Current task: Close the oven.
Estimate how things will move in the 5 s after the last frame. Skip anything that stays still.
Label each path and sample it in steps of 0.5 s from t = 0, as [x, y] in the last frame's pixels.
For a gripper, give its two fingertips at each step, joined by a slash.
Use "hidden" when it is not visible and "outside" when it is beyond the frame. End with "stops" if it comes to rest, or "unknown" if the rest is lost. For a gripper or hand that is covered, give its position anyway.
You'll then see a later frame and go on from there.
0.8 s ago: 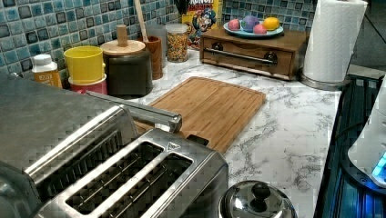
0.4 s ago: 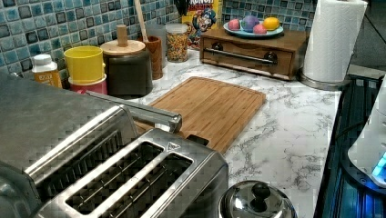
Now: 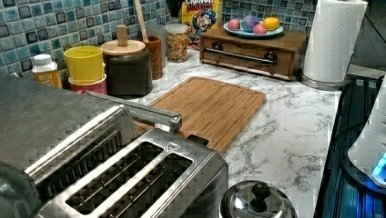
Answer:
black robot gripper: [176, 19]/[173, 17] [171, 38]/[168, 37] [169, 64]/[166, 62] [165, 84]/[161, 82] [153, 91]/[149, 90] [140, 97]/[136, 95] [138, 104]/[133, 102] [141, 109]/[136, 107] [144, 112]/[139, 111] [144, 107]/[140, 106] [142, 95]/[138, 93]

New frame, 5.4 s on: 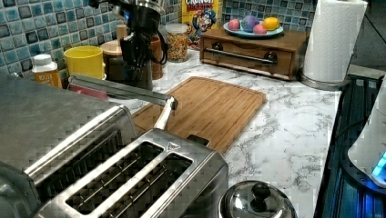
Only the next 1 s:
glass toaster oven door: [115, 117] [110, 114] [99, 112]
black robot gripper: [138, 83]/[134, 81] [122, 83]/[117, 81] [101, 81]/[96, 80]

